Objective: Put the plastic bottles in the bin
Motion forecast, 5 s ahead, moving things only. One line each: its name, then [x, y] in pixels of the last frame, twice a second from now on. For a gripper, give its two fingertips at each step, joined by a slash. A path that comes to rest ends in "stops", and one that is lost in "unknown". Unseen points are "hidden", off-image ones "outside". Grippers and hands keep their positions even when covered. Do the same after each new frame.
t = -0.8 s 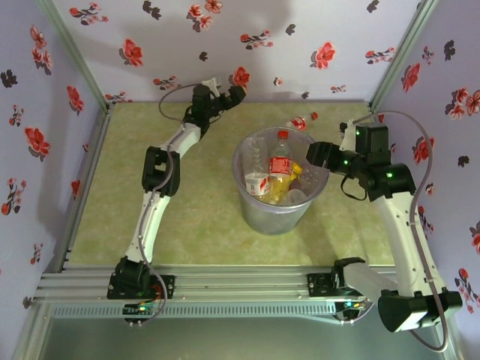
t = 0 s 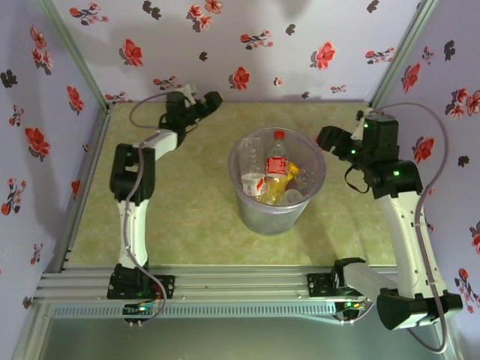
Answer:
clear bottle with red cap and red label: [311, 146] [322, 160] [332, 172] [333, 177] [336, 179] [338, 180] [340, 176] [349, 153] [339, 126] [303, 149] [297, 161]
robot's left gripper: [211, 106]/[223, 97] [195, 121]/[207, 111] [182, 123]/[199, 118] [186, 138]/[204, 132] [200, 140]/[220, 138] [208, 146]/[229, 146] [215, 152]/[234, 152] [222, 153]/[238, 153] [227, 152]/[242, 153] stops
robot's right gripper: [323, 135]/[344, 144] [332, 136]/[350, 151] [322, 150]/[342, 165] [324, 151]/[344, 165] [334, 166]/[353, 181] [329, 174]/[343, 185] [331, 172]/[342, 180] [338, 153]/[350, 161] [337, 119]/[351, 122] [287, 159]/[301, 158] [298, 148]/[321, 146]

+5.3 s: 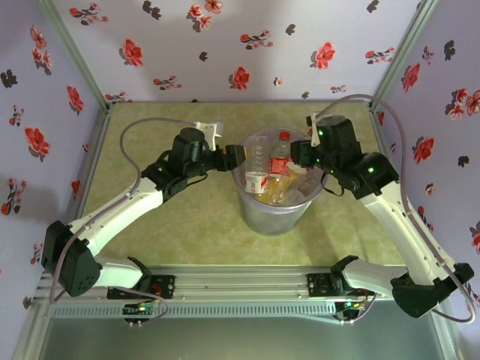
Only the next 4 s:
clear bottle with red cap and red label: [299, 165] [299, 165] [298, 164] [289, 161] [271, 157] [262, 154] stops
translucent grey bin: [277, 178] [278, 179] [277, 179] [268, 176] [252, 172] [243, 170] stops
robot's left gripper: [230, 150]/[245, 150] [229, 149]/[245, 149] [206, 137]/[229, 137] [152, 167]/[177, 159] [136, 185]/[161, 173] [119, 193]/[145, 181] [113, 189]/[140, 180] [121, 175]/[147, 169] [127, 171]/[153, 166]
robot's right gripper: [295, 147]/[309, 146] [337, 145]/[357, 149] [330, 199]/[346, 207] [309, 201]/[323, 209] [287, 195]/[300, 203] [305, 168]/[330, 179] [327, 173]/[353, 179] [325, 165]/[351, 171] [328, 165]/[353, 171]

